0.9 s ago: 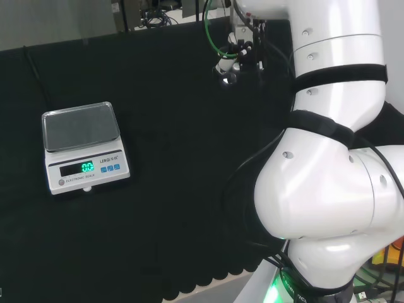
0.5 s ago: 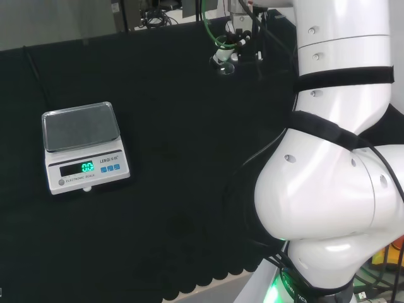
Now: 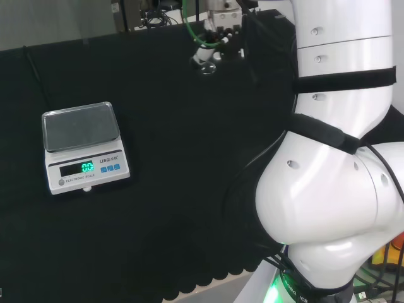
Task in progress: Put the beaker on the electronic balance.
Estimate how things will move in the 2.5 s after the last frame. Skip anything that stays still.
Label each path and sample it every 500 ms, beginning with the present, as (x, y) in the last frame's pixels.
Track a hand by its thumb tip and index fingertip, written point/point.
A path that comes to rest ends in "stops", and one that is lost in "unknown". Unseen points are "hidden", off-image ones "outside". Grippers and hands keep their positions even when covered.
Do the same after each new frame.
clear glass beaker: (206, 56) (141, 69) (109, 88) (77, 107) (68, 117) (74, 121)
five-fingered robot hand: (194, 62)/(210, 50) (131, 76)/(144, 61) (101, 98)/(111, 79) (70, 120)/(79, 97) (61, 130)/(69, 107) (66, 134)/(76, 111)

